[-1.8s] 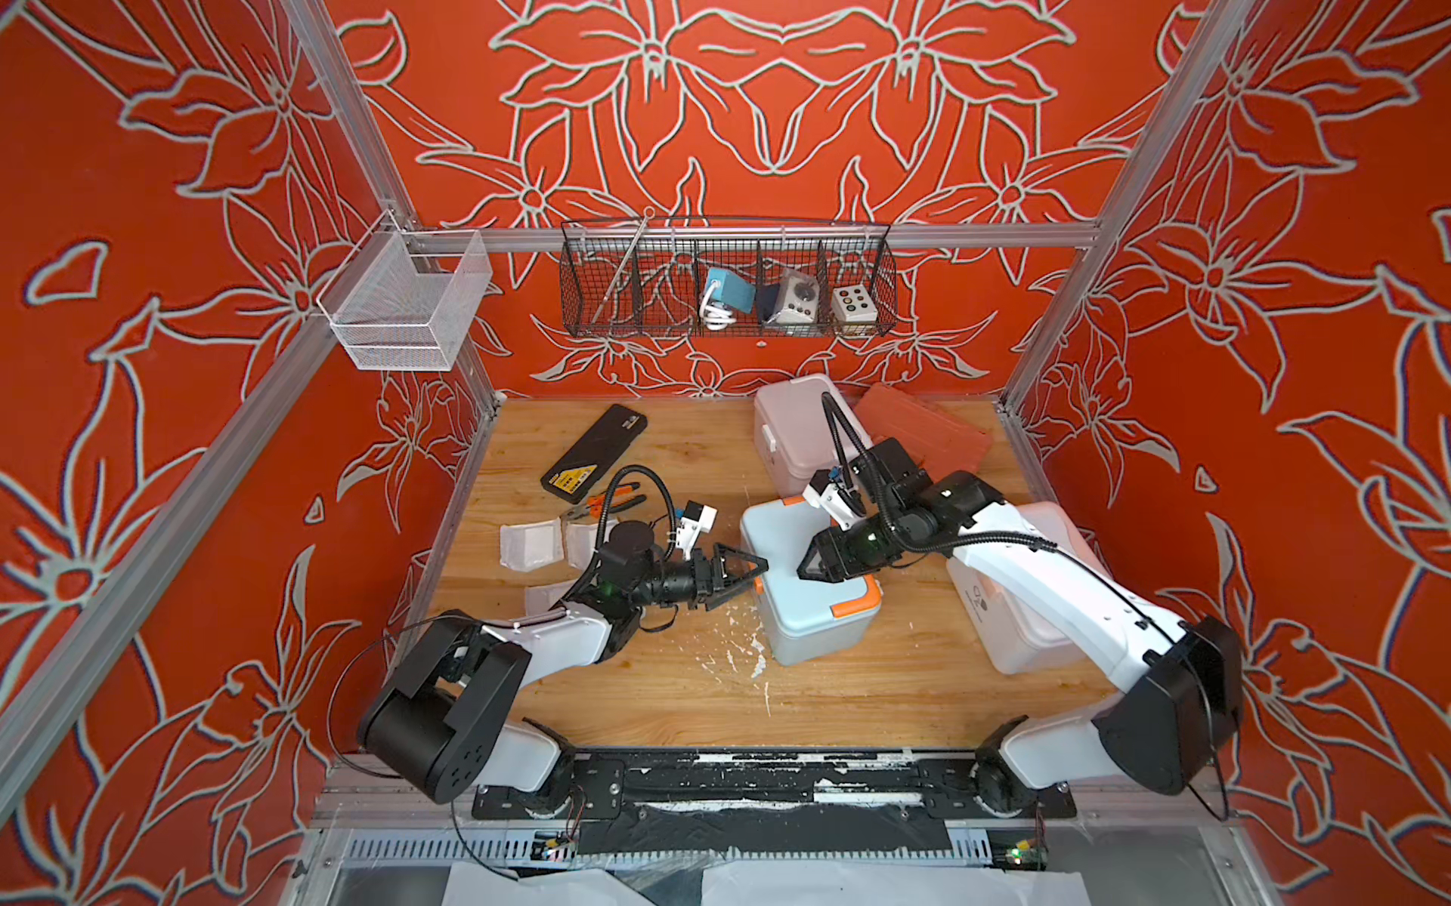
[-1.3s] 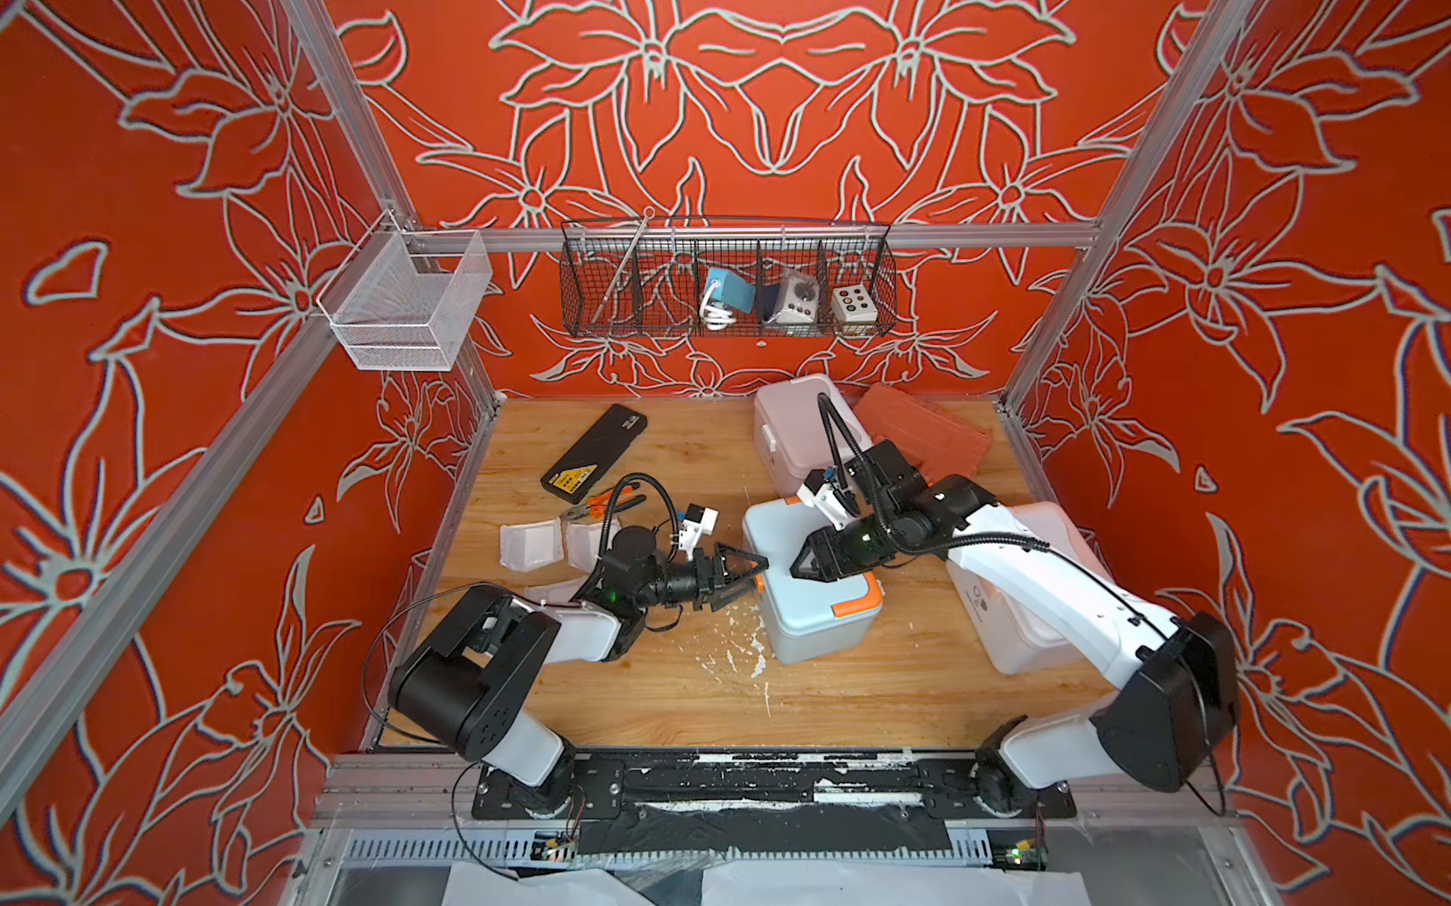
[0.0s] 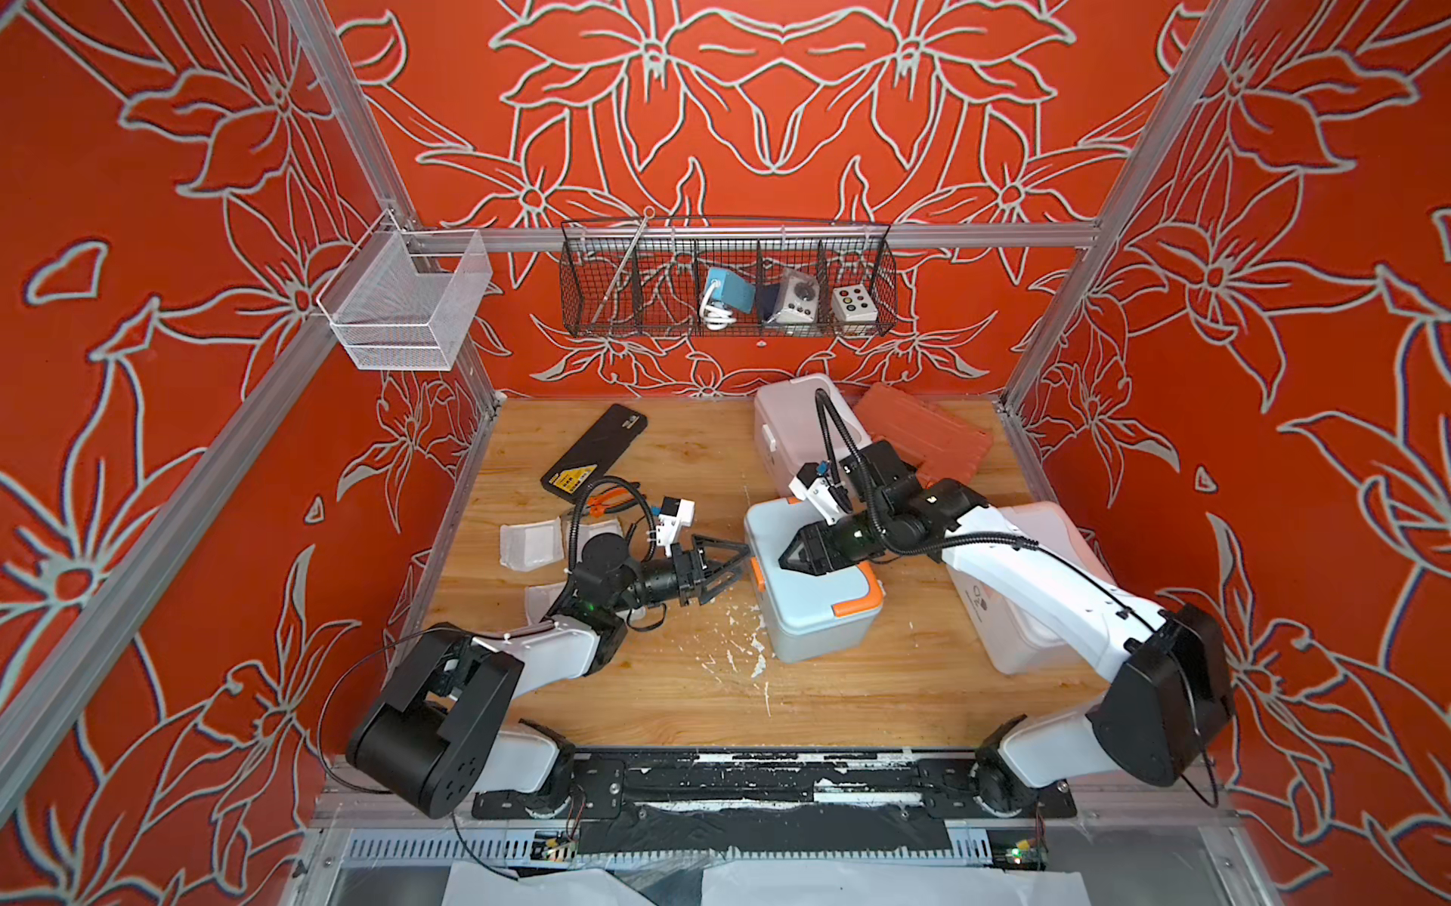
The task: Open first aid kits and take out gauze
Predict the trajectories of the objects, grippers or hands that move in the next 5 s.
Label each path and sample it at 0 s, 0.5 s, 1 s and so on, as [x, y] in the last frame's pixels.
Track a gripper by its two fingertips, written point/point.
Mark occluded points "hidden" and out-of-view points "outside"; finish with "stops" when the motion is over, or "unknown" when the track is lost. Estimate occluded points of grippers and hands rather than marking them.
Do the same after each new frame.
robot's left gripper: [743, 573]/[749, 553] [757, 585]/[762, 563] [766, 577]/[768, 552] [762, 578]/[762, 548] [747, 569]/[743, 545] [763, 576]/[764, 551] [767, 570]/[768, 544] [751, 575]/[750, 545] [737, 571]/[731, 546] [723, 545]/[753, 530] [729, 573]/[778, 570]
robot's right gripper: [782, 566]/[802, 562] [782, 566]/[802, 561] [780, 563]/[800, 559] [779, 564]/[798, 559] [779, 563]/[798, 558] [779, 563]/[797, 559] [777, 563]/[795, 559] [774, 563]/[791, 559] [773, 556]/[793, 552] [820, 566]/[860, 556] [824, 561]/[864, 551]

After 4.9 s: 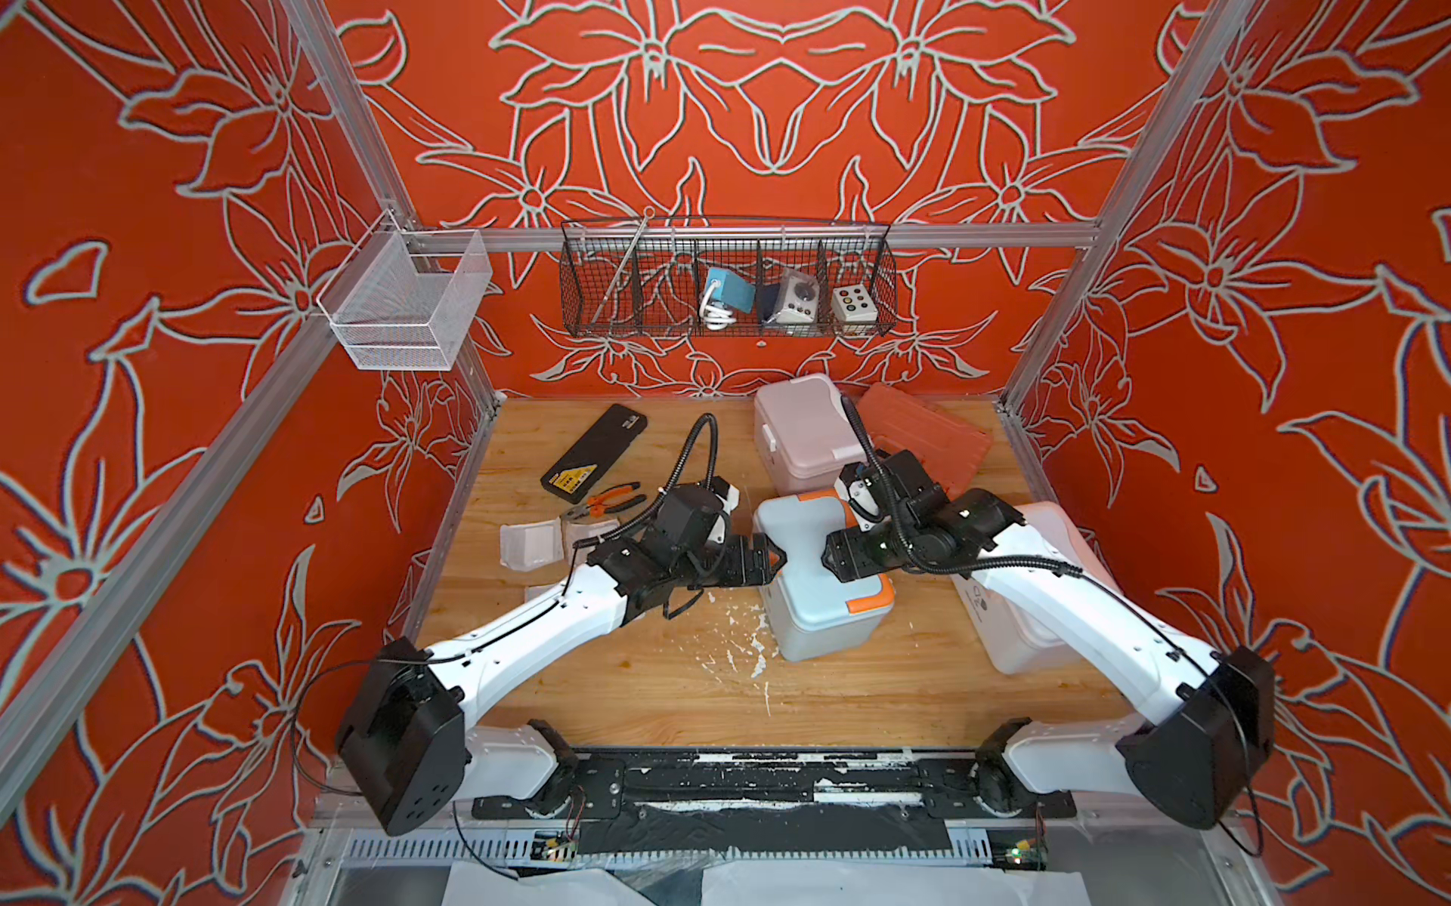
robot's left gripper: [736, 563]/[784, 558] [709, 584]/[757, 581] [698, 581]/[743, 573] [749, 576]/[782, 560] [760, 576]/[790, 556] [758, 568]/[784, 545] [759, 558]/[784, 535] [797, 523]/[822, 504] [873, 508]/[905, 491] [870, 519]/[907, 504] [758, 529]/[805, 520]
robot's right gripper: [824, 562]/[865, 551] [827, 572]/[868, 562] [835, 579]/[878, 568] [849, 573]/[891, 566] [835, 579]/[872, 573] [827, 584]/[863, 579] [827, 579]/[867, 574] [851, 553]/[898, 548] [866, 539]/[912, 532] [860, 547]/[899, 539] [863, 549]/[903, 541]

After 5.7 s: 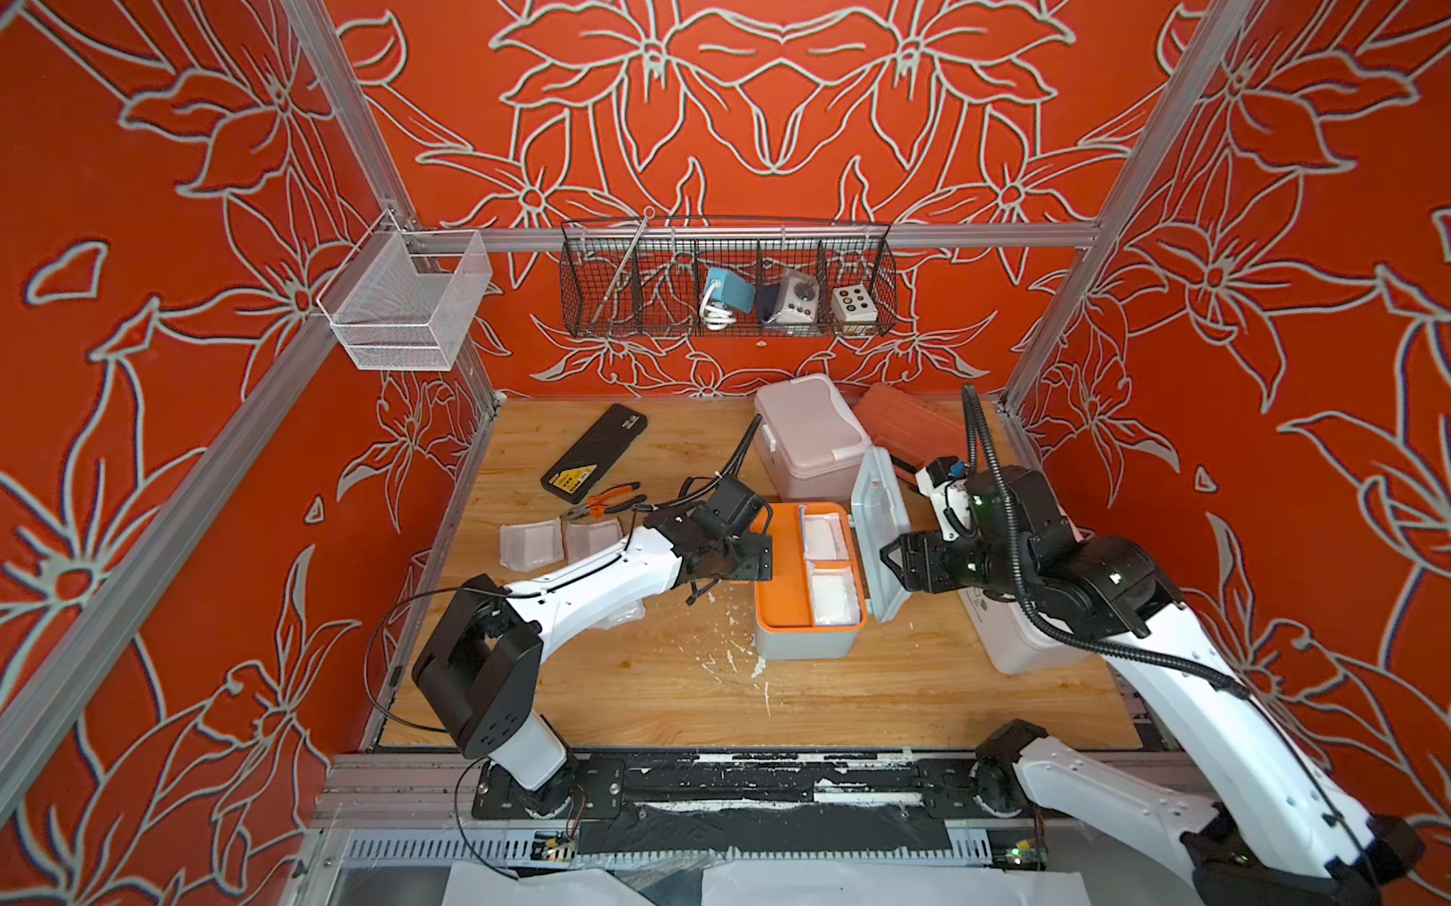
orange compartment tray: [807, 566] [790, 566] [773, 566] stops
white gauze packet: [823, 537] [808, 537] [794, 537] [794, 537] [794, 537] [794, 537] [794, 537] [794, 537] [793, 537] [792, 537] [763, 502]
white gauze packet: [832, 596] [814, 596] [796, 596] stops
robot's left gripper: [717, 558]/[767, 559] [692, 557]/[741, 555] [679, 557]/[728, 554] [679, 556]/[728, 553] [681, 545]/[730, 541] [738, 525]/[782, 528] [766, 534]/[800, 540] [776, 538]/[794, 541] [777, 534]/[794, 538] [783, 529]/[786, 530] [735, 482]/[738, 481]
robot's right gripper: [883, 553]/[928, 546] [905, 545]/[949, 548] [892, 563]/[930, 572] [885, 572]/[933, 586] stops

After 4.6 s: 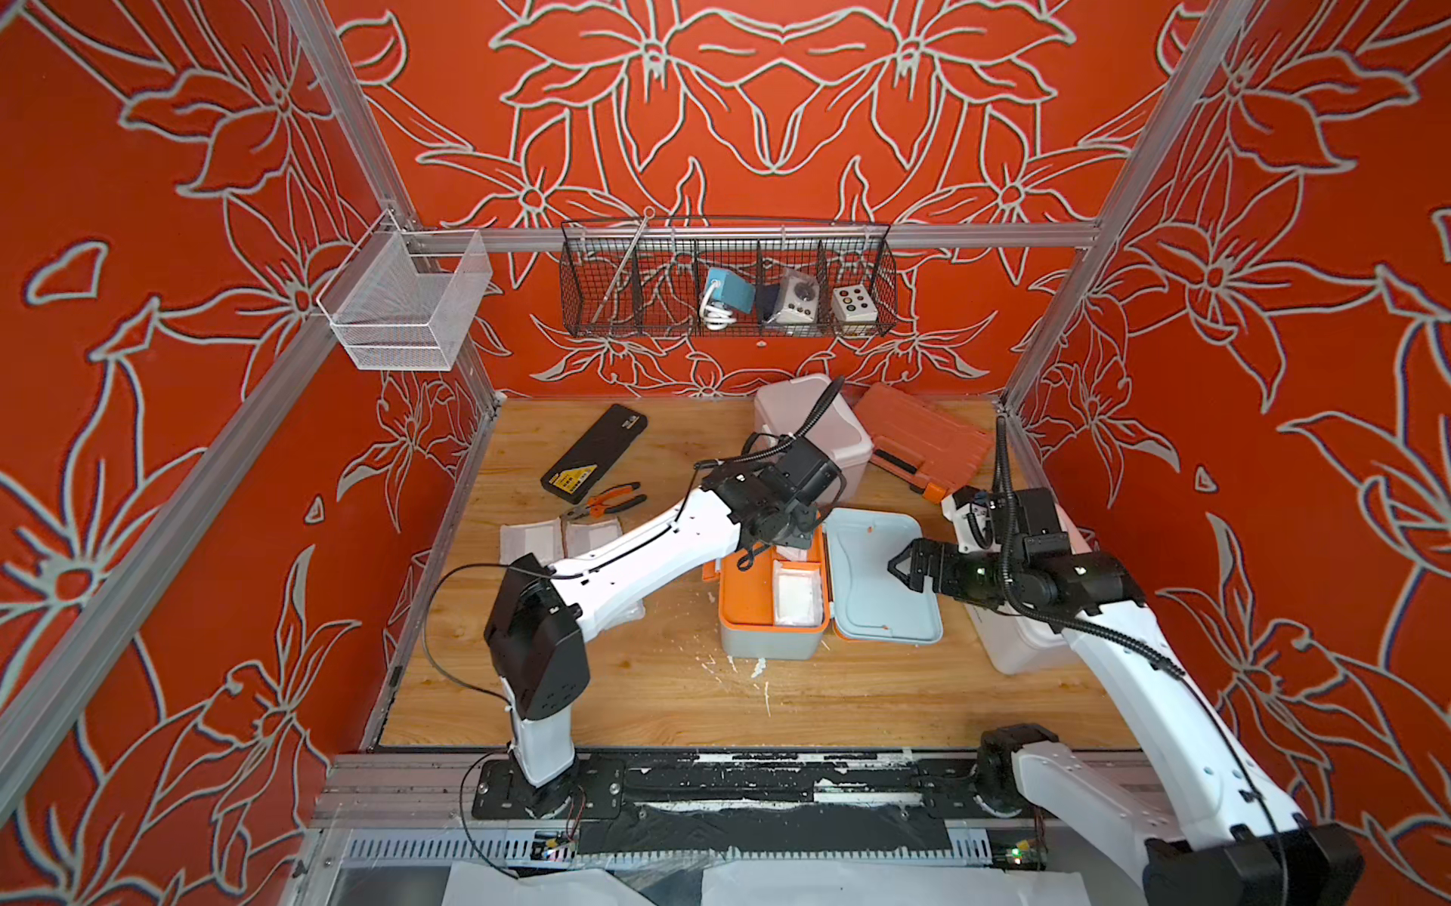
white gauze packet: [791, 537] [751, 505] [706, 517] [664, 527] [666, 524] hidden hidden hidden hidden [667, 523] [667, 523]
robot's left gripper: [782, 520]/[785, 520] [704, 477]/[707, 476] [641, 514]/[643, 513] [649, 519]/[651, 518] [645, 522]/[648, 520] [632, 518]/[661, 501] [653, 509]/[704, 491] [690, 519]/[749, 512] [732, 541]/[774, 545] [759, 572]/[786, 576] [770, 578]/[783, 580]

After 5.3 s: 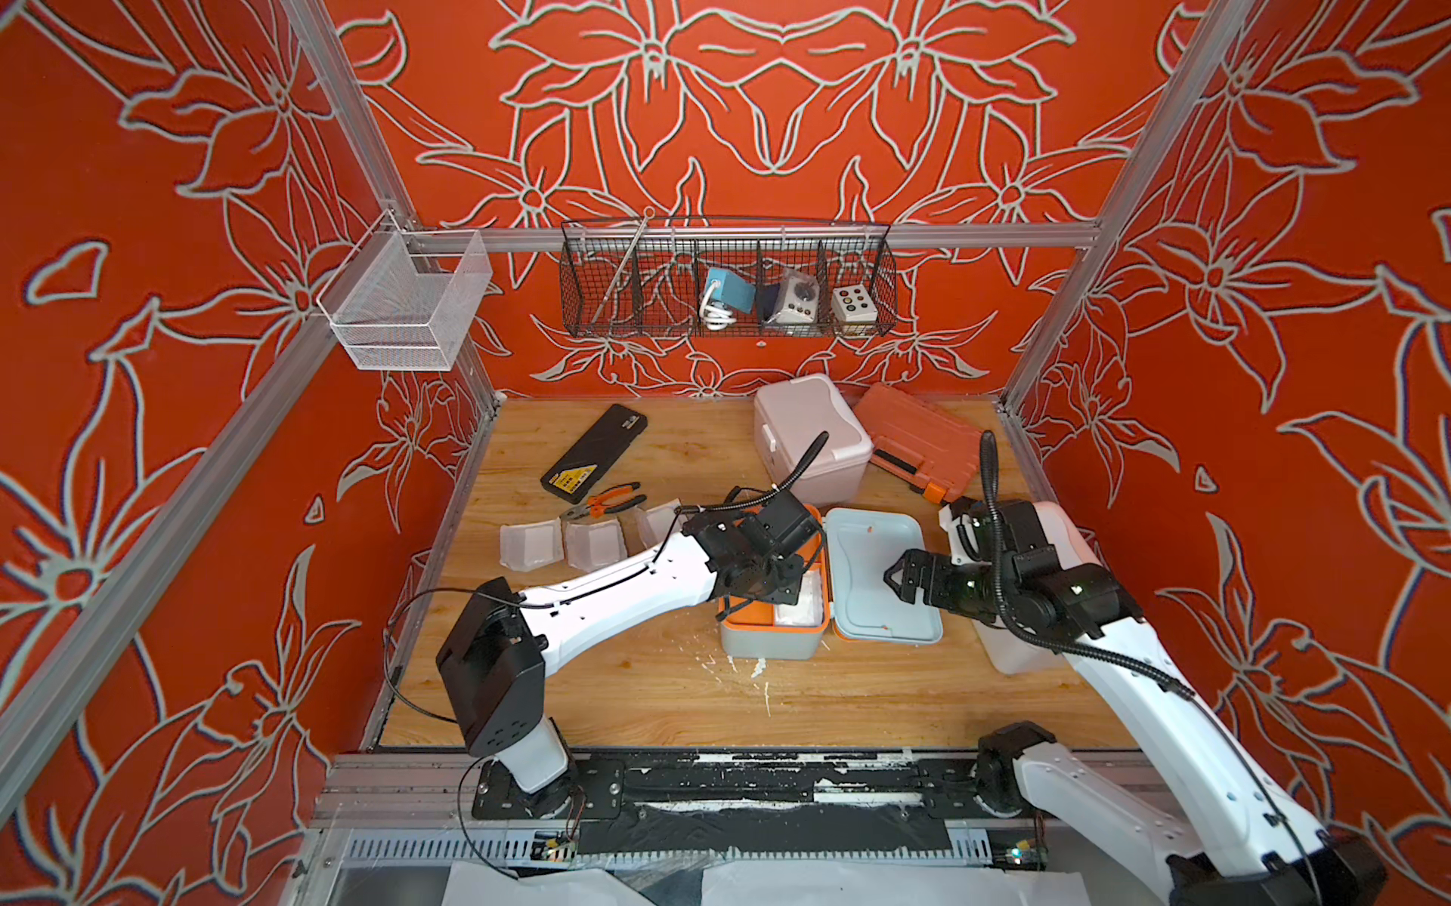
white gauze packet: [796, 596] [796, 596] [789, 573] [707, 498] [660, 541] [672, 575] stops
robot's left gripper: [774, 581]/[782, 582] [778, 578]/[781, 579] [773, 542]/[776, 542] [681, 481]/[684, 480] [637, 524]/[640, 523] [651, 557]/[654, 556] [657, 566]/[660, 565] [655, 567]/[658, 566] [652, 566]/[654, 565] [644, 568]/[661, 562] [628, 524]/[676, 507]

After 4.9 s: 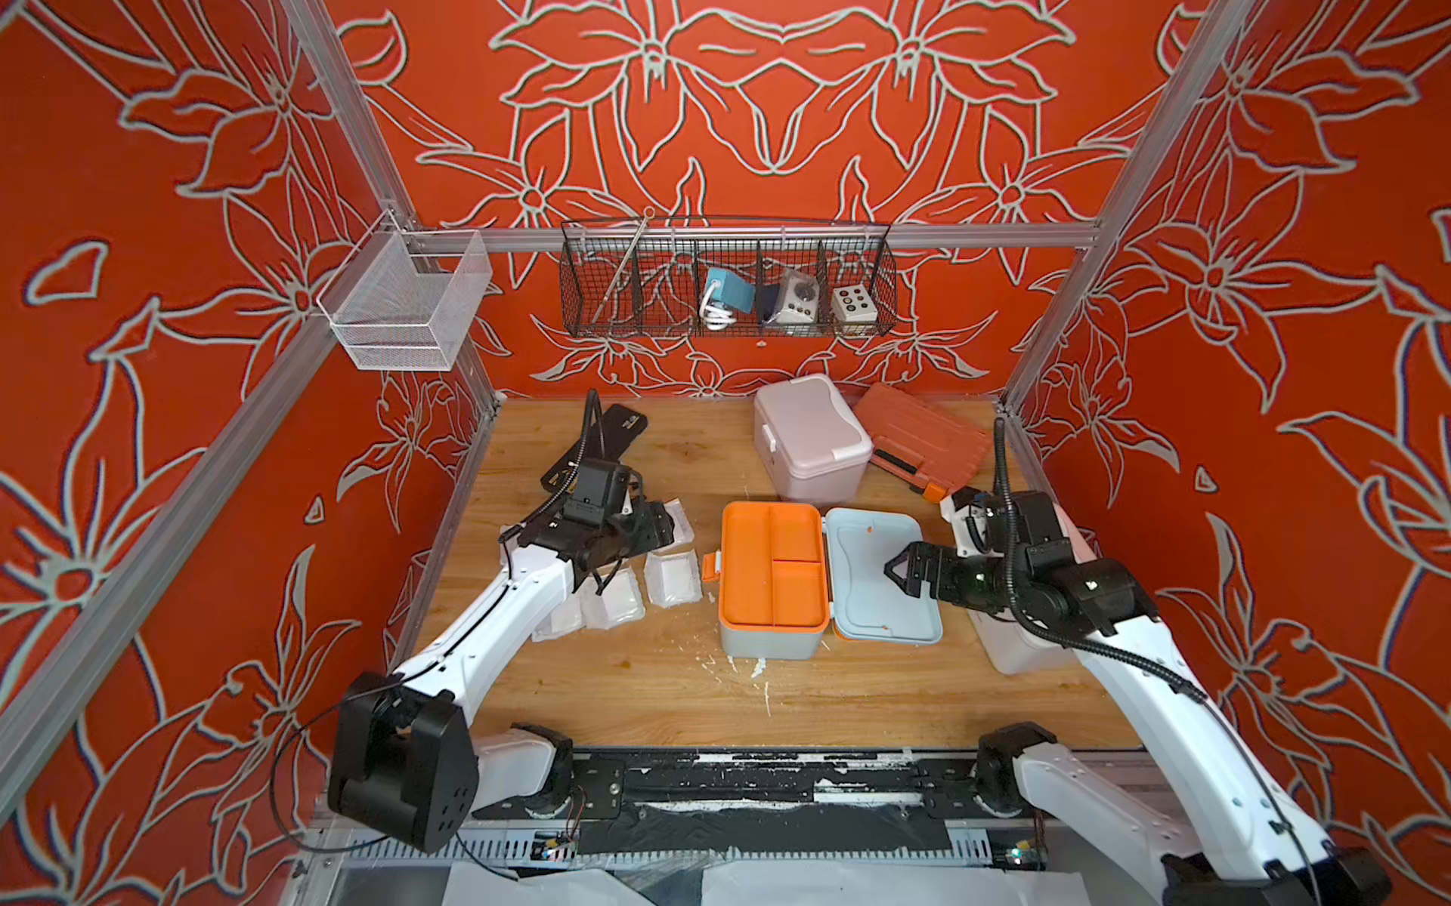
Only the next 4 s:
robot's left gripper: [631, 536]/[672, 522] [638, 513]/[689, 501] [652, 547]/[698, 534] [649, 556]/[695, 542] [659, 573]/[704, 560] stops
robot's right gripper: [887, 568]/[939, 581] [887, 568]/[937, 577] [887, 566]/[936, 578] [830, 577]/[881, 576] [771, 589]/[805, 581] [761, 584]/[782, 580] [767, 592]/[778, 590] [777, 585]/[779, 585] [783, 578]/[785, 577]

